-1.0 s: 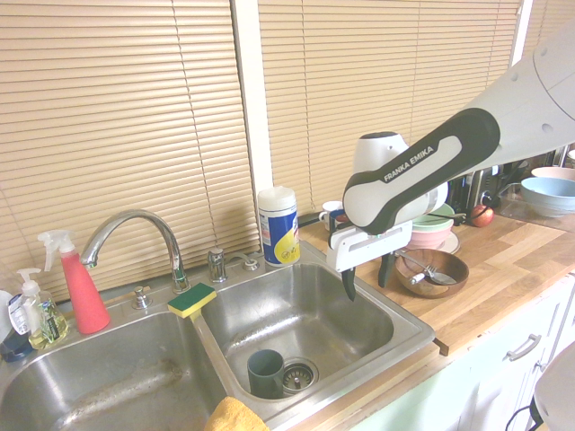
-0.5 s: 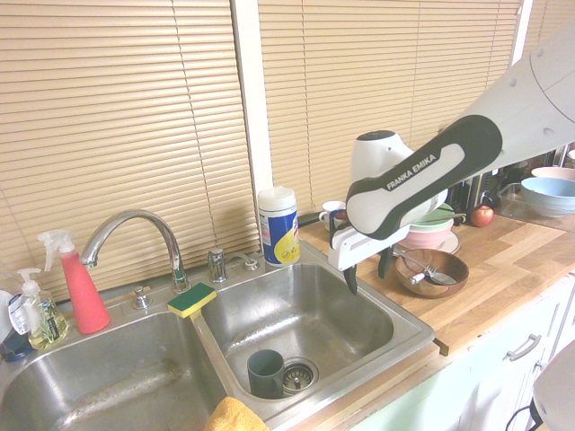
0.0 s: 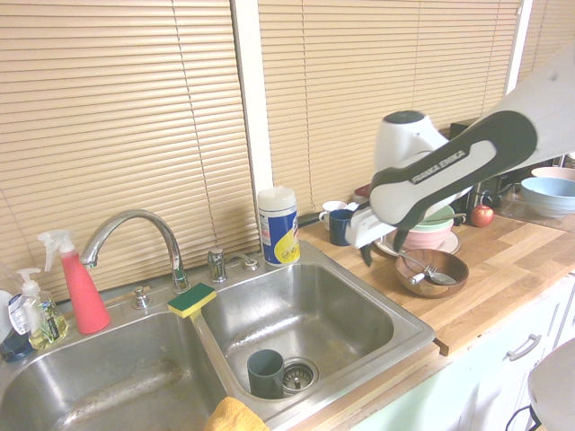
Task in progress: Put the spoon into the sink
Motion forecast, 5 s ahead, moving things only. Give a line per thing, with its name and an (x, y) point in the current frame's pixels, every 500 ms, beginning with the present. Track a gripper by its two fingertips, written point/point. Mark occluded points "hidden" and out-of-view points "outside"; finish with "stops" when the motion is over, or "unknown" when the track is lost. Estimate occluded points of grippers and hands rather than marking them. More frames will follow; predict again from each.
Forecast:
metal spoon: (429, 269) (429, 269) (429, 269) (429, 269) (429, 269) (428, 270) (426, 268) (423, 252) (392, 247) (346, 284) (327, 316)
robot gripper: (368, 266)/(396, 251) (400, 257)/(427, 244) (406, 259)/(430, 248) (410, 263)/(431, 254) (415, 269)/(428, 263) (421, 271)/(427, 268) (421, 270)/(425, 267) (418, 253)/(422, 251) (386, 248)/(391, 246) (341, 285)/(345, 282) (323, 317)/(327, 313)

